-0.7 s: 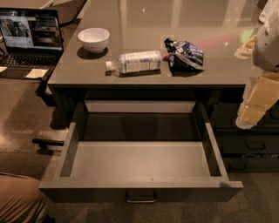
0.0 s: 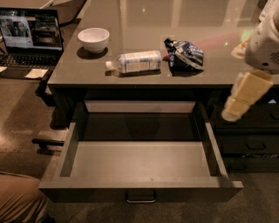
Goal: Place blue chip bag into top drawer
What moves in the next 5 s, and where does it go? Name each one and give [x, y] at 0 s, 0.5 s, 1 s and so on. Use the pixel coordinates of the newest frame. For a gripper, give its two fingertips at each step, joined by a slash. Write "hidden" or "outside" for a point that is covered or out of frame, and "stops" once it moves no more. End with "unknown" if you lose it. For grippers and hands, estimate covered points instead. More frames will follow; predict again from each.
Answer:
robot gripper: [228, 118]/[233, 53] [208, 104]/[230, 53] [189, 91]/[227, 53] [182, 80]/[221, 50] [175, 69]/[216, 46] [170, 63]/[210, 44] [166, 59]/[204, 43] [162, 56]/[200, 43] [162, 57]/[197, 43] [169, 60]/[196, 46] [176, 61]/[191, 48]

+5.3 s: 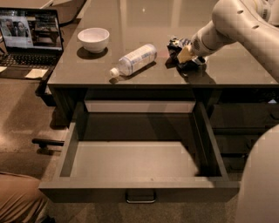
blue chip bag: [186, 54] [193, 57] [202, 64] [203, 76] [184, 97] [182, 104] [180, 110] [177, 120] [170, 135] [162, 141] [160, 144]
robot gripper: [179, 60]/[188, 50] [187, 62]/[195, 52] [197, 71]/[204, 61] [199, 85]/[203, 74] [183, 105]/[186, 93] [180, 111]/[184, 100] [178, 117]/[182, 106] [174, 126]/[177, 116] [165, 141]/[170, 131] [158, 146]/[163, 136] [156, 150]/[160, 140]

